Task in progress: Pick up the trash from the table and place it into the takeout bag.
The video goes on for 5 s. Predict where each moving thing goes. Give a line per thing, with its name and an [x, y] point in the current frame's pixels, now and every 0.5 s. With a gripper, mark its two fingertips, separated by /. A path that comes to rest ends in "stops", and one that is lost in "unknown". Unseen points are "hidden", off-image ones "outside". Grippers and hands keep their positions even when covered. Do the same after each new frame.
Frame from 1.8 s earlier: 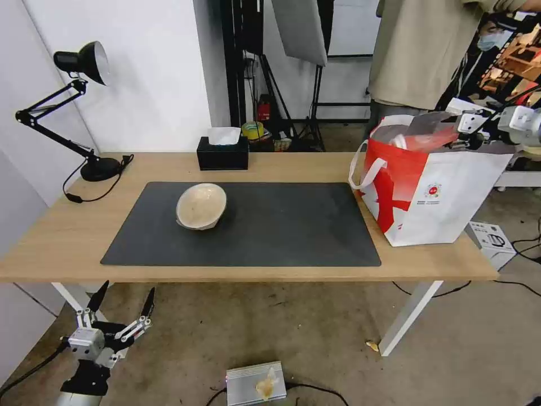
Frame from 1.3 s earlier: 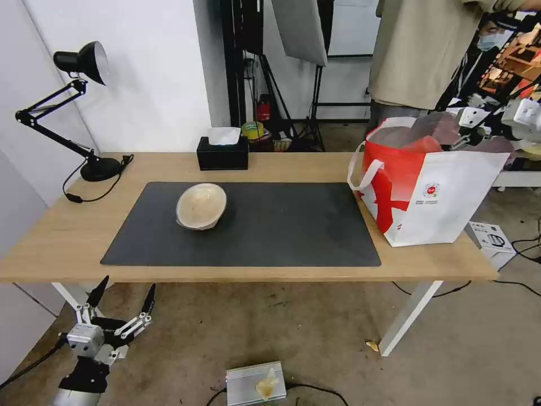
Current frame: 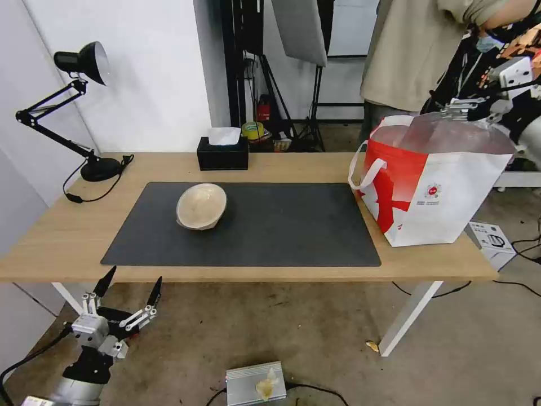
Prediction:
robot's left gripper: [113, 270]/[161, 280] [117, 264]/[165, 274] [121, 261]/[169, 272] [121, 258]/[170, 268] [124, 255]/[174, 266] [118, 256]/[169, 266] [121, 253]/[171, 263] [126, 255]/[176, 265] [132, 248]/[180, 262] [155, 224]/[196, 246] [177, 215]/[211, 244]
robot's right gripper: [486, 59]/[432, 92] [477, 75]/[420, 91] [458, 110]/[402, 122] [430, 171]/[379, 182] [409, 228]/[360, 241] [391, 257]/[346, 274] stops

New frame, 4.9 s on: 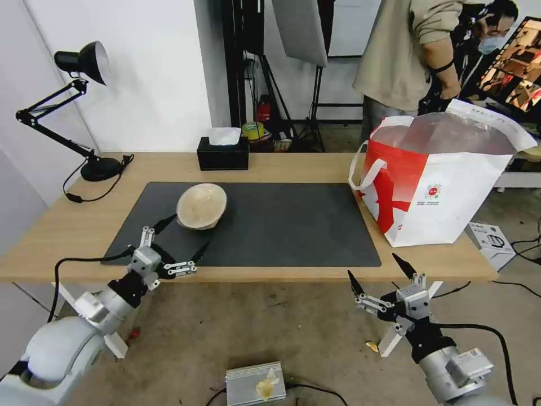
robot's left gripper: [173, 216]/[208, 244] [177, 205]/[207, 236] [176, 200]/[205, 229] [183, 204]/[209, 234] [176, 207]/[199, 236] [178, 207]/[200, 235] [181, 207]/[202, 235] [178, 207]/[197, 236] [182, 200]/[200, 229] [187, 200]/[204, 228] [193, 206]/[202, 222]

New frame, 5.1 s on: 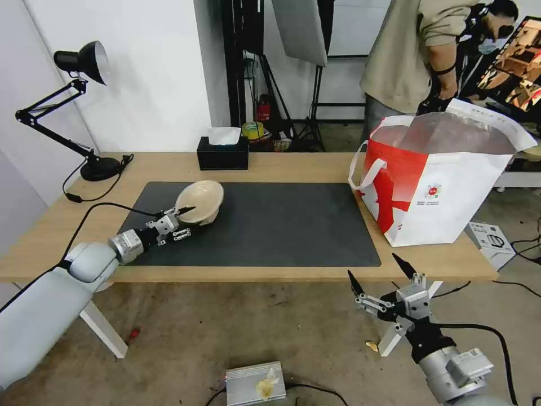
beige paper bowl: [200, 203] [197, 201] [195, 199] [191, 195] [194, 178] [209, 168] [235, 152] [265, 128] [300, 121] [335, 114] [372, 98]
robot's left gripper: [194, 207]/[202, 220] [199, 216]/[200, 216] [199, 217]/[199, 217] [194, 210]/[194, 210] [194, 197]/[194, 197] [216, 185]/[216, 186] [231, 179]/[231, 179] [264, 153]/[264, 153] [304, 139]/[304, 140] [337, 137]/[337, 138] [371, 120]/[371, 120]

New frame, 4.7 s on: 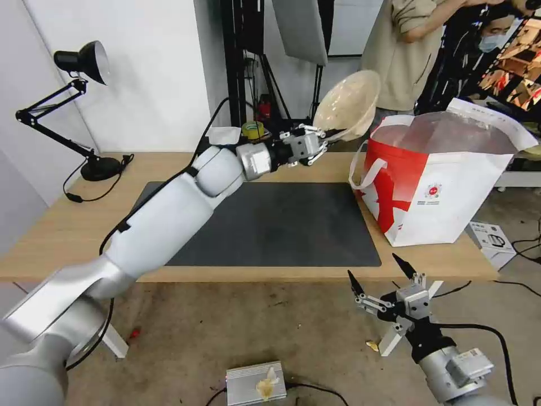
beige paper bowl: [347, 107] [389, 92] [419, 86] [419, 96] [419, 107] [416, 118] hidden hidden hidden hidden hidden
robot's left gripper: [346, 131]/[347, 131] [382, 120]/[382, 120] [411, 115]/[411, 116] [418, 126]/[418, 127] [408, 132]/[408, 133] [408, 132]/[403, 141] [415, 120]/[399, 152] [422, 112]/[401, 154] [443, 64]/[428, 119] [348, 25]/[380, 64] [217, 68]/[256, 80]

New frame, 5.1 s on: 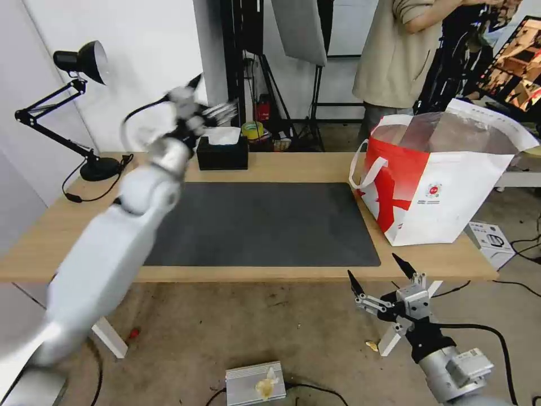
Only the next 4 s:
robot's left gripper: [199, 75]/[239, 87] [120, 122]/[163, 130] [93, 160]/[139, 166] [116, 200]/[163, 208] [135, 228]/[182, 242] [143, 250]/[187, 264] [156, 253]/[197, 273] [158, 255]/[198, 276] [160, 255]/[200, 277]

